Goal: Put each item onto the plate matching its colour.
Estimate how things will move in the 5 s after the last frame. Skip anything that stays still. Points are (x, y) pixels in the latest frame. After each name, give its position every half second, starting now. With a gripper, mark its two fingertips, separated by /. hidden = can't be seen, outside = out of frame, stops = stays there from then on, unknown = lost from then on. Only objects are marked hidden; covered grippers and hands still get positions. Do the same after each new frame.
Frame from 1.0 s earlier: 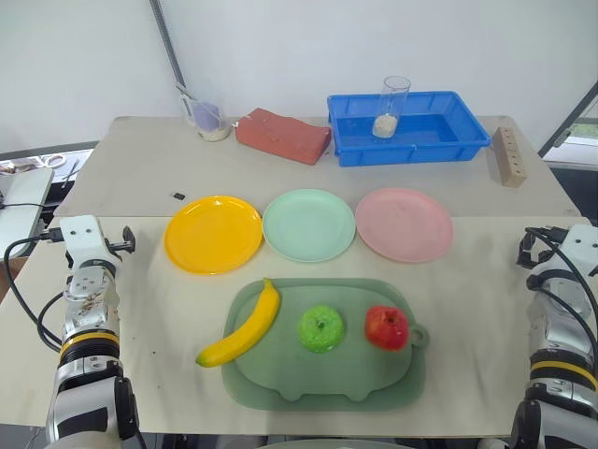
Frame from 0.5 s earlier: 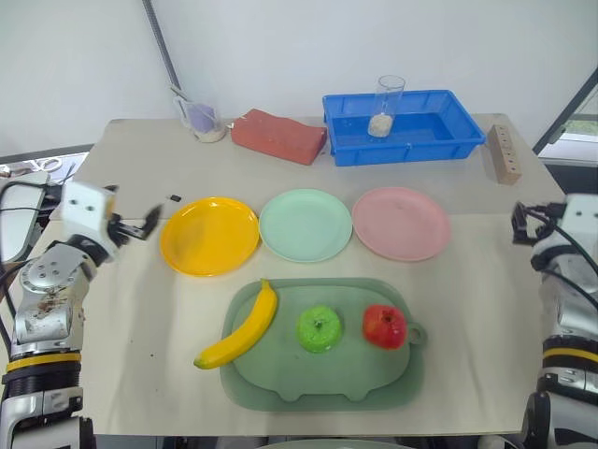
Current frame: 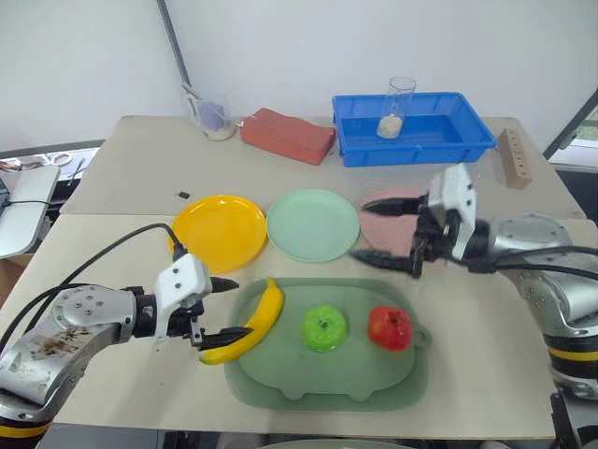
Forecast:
yellow banana: (246, 331) (257, 322) (231, 244) (226, 228) (230, 235) stops
green apple: (324, 328) (324, 328) (324, 328) (324, 328) (324, 328) (324, 328) (329, 326) (328, 292) (311, 219) stops
left gripper: (239, 285)/(253, 329) (252, 306)/(266, 336) (222, 238)/(241, 256) (214, 209)/(239, 229) (243, 234)/(256, 265) (301, 282)/(292, 326) (330, 301)/(314, 343) (323, 274)/(318, 305) (299, 207)/(313, 231) (305, 234)/(309, 271) (310, 261)/(304, 312)
right gripper: (361, 208)/(348, 253) (333, 257)/(334, 313) (319, 219)/(308, 270) (325, 195)/(306, 239) (348, 224)/(333, 272) (372, 277)/(368, 336) (379, 300)/(378, 362) (377, 268)/(368, 325) (373, 194)/(346, 234) (381, 235)/(363, 274) (389, 276)/(380, 314)

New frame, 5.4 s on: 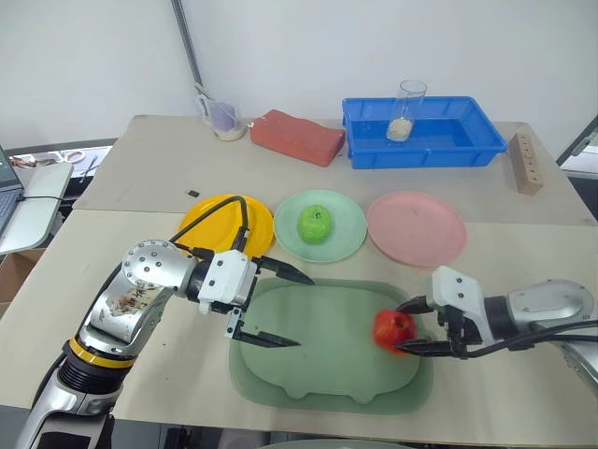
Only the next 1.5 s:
red pomegranate: (392, 329) (414, 239) (417, 220) (413, 222)
left gripper: (315, 283)/(301, 344) (319, 223)/(327, 270) (267, 189)/(290, 220) (175, 161)/(213, 176)
right gripper: (395, 310)/(394, 346) (426, 225)/(409, 247) (459, 199)/(429, 213) (501, 186)/(459, 197)

